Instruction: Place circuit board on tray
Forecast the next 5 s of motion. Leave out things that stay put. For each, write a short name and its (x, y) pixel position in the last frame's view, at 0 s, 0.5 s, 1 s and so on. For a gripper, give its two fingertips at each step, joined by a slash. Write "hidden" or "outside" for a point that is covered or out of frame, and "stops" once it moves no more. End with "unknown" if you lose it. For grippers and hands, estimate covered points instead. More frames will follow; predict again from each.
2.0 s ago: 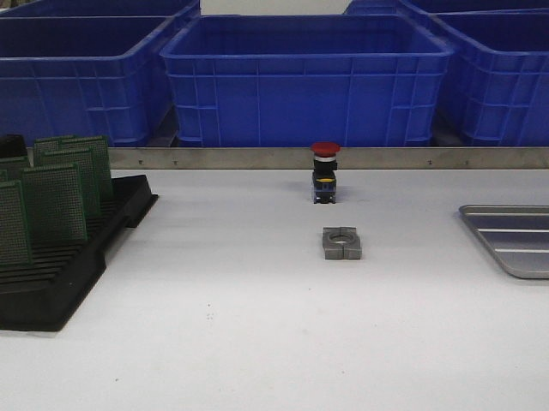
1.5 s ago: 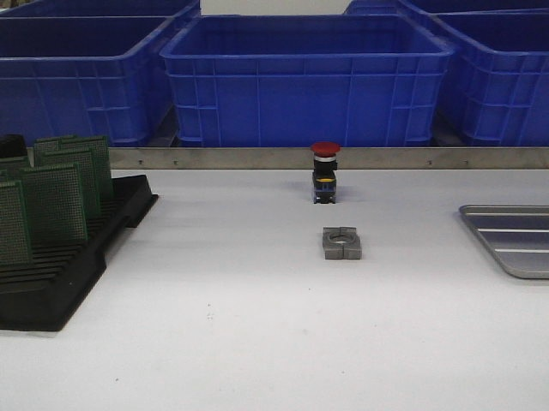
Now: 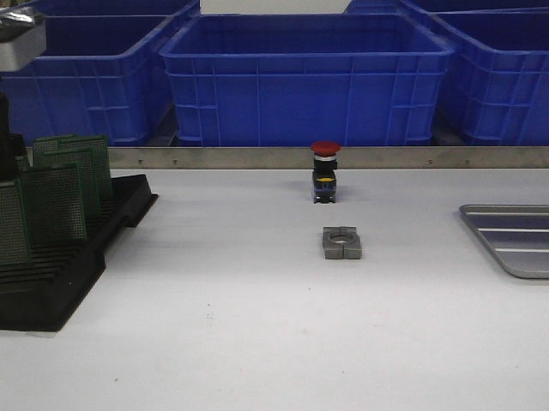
green perforated circuit board: (10, 223) (28, 201) (45, 178) (126, 158) (250, 139) (299, 131) (299, 131) (299, 131) (298, 132) (305, 131) (435, 145)
robot's left gripper: (19, 192)/outside (19, 227)/(13, 235) (21, 182)/(20, 182) (167, 166)/(167, 166) (309, 129)/(309, 129) (310, 129)/(310, 130) (310, 129)/(310, 130) (311, 129)/(310, 130) (311, 129)/(310, 130) (314, 122)/(310, 134) (284, 84)/(282, 103)
robot's right gripper: outside outside outside outside outside outside outside (393, 122)/(415, 107) (295, 176)/(309, 166) (300, 173)/(300, 172) (420, 157)/(421, 158)

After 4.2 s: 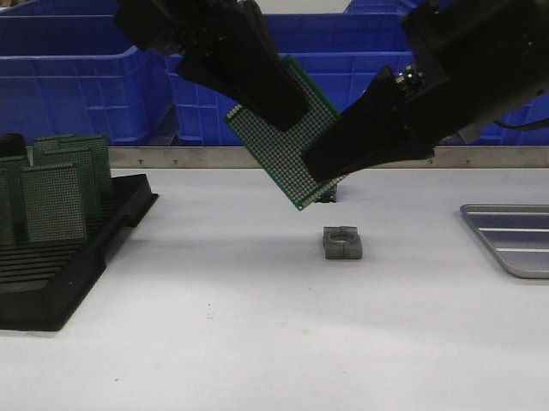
green perforated circuit board: (296, 133) (311, 130) (518, 154) (518, 208) (517, 241) stops
green perforated circuit board: (54, 204) (54, 204) (54, 204) (54, 204) (54, 204) (54, 204) (54, 204) (47, 205) (101, 154) (197, 133) (256, 129)
robot's left gripper: (311, 129)/(310, 129) (310, 105)/(306, 125) (284, 84)/(281, 102) (284, 84)/(281, 103) (234, 86)/(227, 107) (95, 123)/(74, 153) (86, 184)/(66, 213) (83, 213)/(78, 221) (101, 162)/(100, 163) (227, 129)/(227, 130) (301, 116)/(301, 116)
robot's right gripper: (302, 171)/(303, 170) (310, 167)/(310, 167) (516, 173)/(517, 174) (539, 229)/outside (547, 188)/outside outside outside outside (543, 142)/outside (426, 126)/(450, 117) (299, 188)/(319, 163)

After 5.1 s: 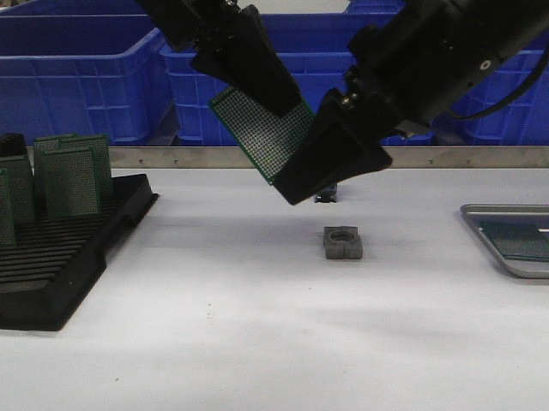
green perforated circuit board: (264, 128) (263, 128) (334, 128) (404, 128) hidden (540, 237) stops
robot's left gripper: (302, 116)/(302, 116) (302, 117)/(301, 117) (302, 104)/(301, 116) (276, 73)/(275, 85) (278, 72)/(277, 83) (279, 70)/(278, 82) (235, 73)/(236, 73) outside outside outside outside
robot's right gripper: (277, 195)/(303, 171) (269, 175)/(272, 174) (266, 175)/(267, 175) (398, 171)/(399, 171) outside outside outside (544, 18)/(544, 18) outside outside outside

